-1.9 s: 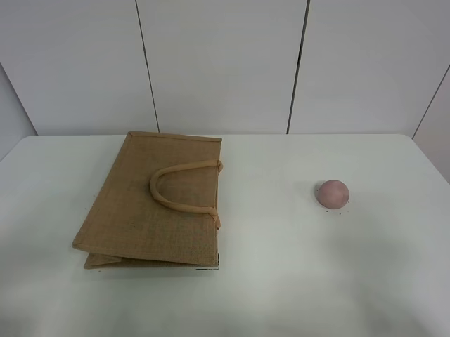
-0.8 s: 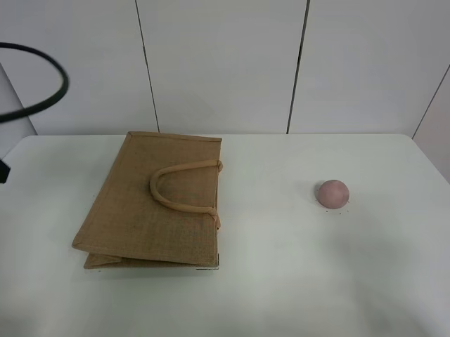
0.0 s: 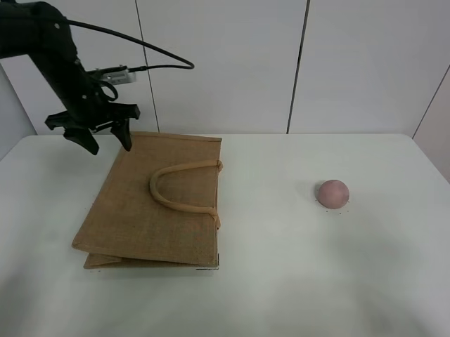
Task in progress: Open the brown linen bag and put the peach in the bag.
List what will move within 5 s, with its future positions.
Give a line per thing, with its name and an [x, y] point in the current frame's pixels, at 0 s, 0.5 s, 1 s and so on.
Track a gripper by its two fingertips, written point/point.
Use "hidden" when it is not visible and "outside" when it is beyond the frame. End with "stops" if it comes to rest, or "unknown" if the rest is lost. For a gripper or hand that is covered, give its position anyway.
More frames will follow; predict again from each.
brown linen bag: [159, 200] [159, 200] [159, 200] [159, 202] [158, 203] [158, 194] [155, 183] [160, 181] stops
left gripper: [96, 154]/[129, 151] [134, 177]/[165, 175] [140, 186]/[169, 185] [143, 197]/[167, 197] [153, 197]/[158, 196] [133, 111]/[139, 111] [117, 54]/[124, 53] [117, 48]/[124, 48] [114, 44]/[122, 43] stops
right gripper: outside outside outside outside outside outside outside outside outside [373, 179]/[430, 178] [337, 183]/[382, 180]

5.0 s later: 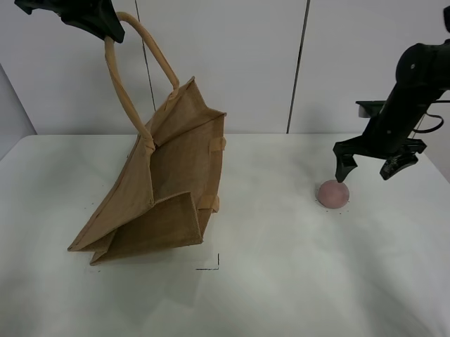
pink peach: [333, 194] [333, 194] [333, 194] [326, 155] [296, 120] [211, 143] [175, 168] [164, 178] [161, 181] stops
left gripper: [113, 43]/[121, 42] [113, 43]/[121, 42] [113, 43]/[121, 42] [113, 42]/[121, 41] [110, 36]/[118, 36] [108, 33]/[116, 32] stops
right gripper: [339, 183]/[384, 179] [319, 190]/[361, 186] [317, 201]/[349, 198] [315, 159]/[337, 154] [290, 121]/[304, 114] [204, 142]/[216, 135] [168, 165]/[179, 159] [165, 164]/[194, 155] [194, 152]/[233, 139] [245, 145]/[287, 132] [296, 143]/[343, 136]

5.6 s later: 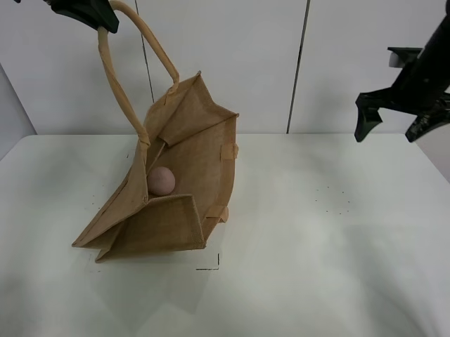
brown linen bag: [169, 180] [169, 180] [169, 180] [169, 180] [179, 195] [179, 205] stops
left gripper: [108, 33]/[116, 32] [108, 33]/[116, 32] [108, 33]/[116, 32] [109, 36]/[117, 35] [131, 86]/[138, 86] [166, 137]/[171, 136] [156, 150]/[171, 151] [134, 145]/[159, 148] [107, 143]/[139, 145] [77, 146]/[111, 144] [51, 155]/[89, 152]
right gripper: [358, 142]/[409, 141] [417, 265]/[448, 263] outside outside outside outside outside outside outside outside outside

